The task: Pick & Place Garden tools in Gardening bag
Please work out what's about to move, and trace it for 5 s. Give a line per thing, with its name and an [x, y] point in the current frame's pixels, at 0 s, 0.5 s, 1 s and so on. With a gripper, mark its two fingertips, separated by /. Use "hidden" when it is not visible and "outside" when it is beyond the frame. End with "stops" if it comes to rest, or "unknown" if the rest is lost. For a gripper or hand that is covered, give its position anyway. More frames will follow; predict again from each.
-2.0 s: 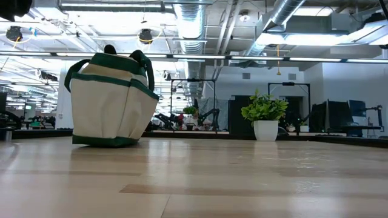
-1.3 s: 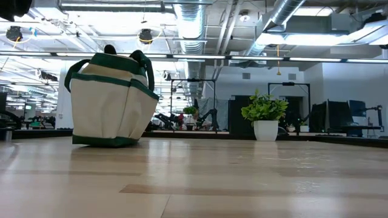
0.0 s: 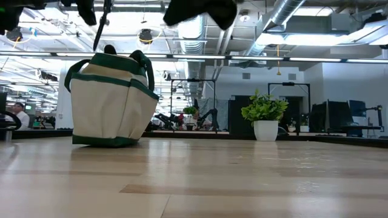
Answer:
green pruning shears with wrist strap: [107, 5] [108, 27] [109, 50] [109, 69] [107, 74] stops
robot's left gripper: outside [130, 8]/[130, 6] [127, 20]/[127, 19] [120, 51]/[121, 50] [118, 50]/[120, 48] [118, 14]/[119, 7] outside outside stops
robot's right gripper: [167, 18]/[167, 18] [170, 8]/[170, 8] [168, 14]/[168, 14] [166, 13]/[166, 13] [165, 12]/[165, 12] outside [81, 39]/[81, 39] [134, 50]/[134, 50] [114, 54]/[114, 54] [97, 38]/[106, 43] [117, 39]/[126, 43]

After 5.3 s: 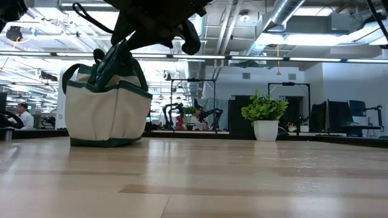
beige and green canvas gardening bag: [107, 102] [107, 102] [107, 102] [107, 102] [107, 102] [107, 102] [109, 102] [112, 103] stops
robot's right gripper: [116, 41]/[127, 46] [103, 34]/[114, 41] [105, 41]/[116, 48] [116, 29]/[124, 36] [115, 34]/[135, 49] [112, 28]/[126, 40] [118, 41]/[131, 50] [118, 39]/[127, 46] [118, 32]/[118, 32] [115, 36]/[115, 36] [106, 69]/[106, 69]

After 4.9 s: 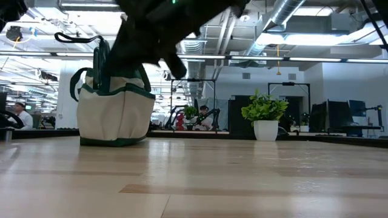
robot's right gripper: [107, 63]/[107, 63] [105, 33]/[105, 33] outside outside outside outside outside outside outside outside outside

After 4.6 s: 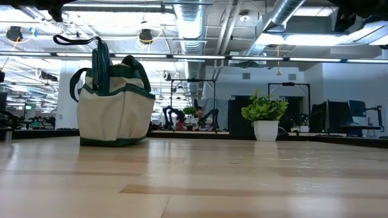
robot's left gripper: outside outside outside outside outside [85, 17]/[85, 17] [87, 34]/[87, 34] [87, 33]/[87, 33] stops
robot's right gripper: outside [317, 4]/[317, 4] [311, 33]/[311, 33] [322, 42]/[322, 42] [320, 44]/[320, 44] stops

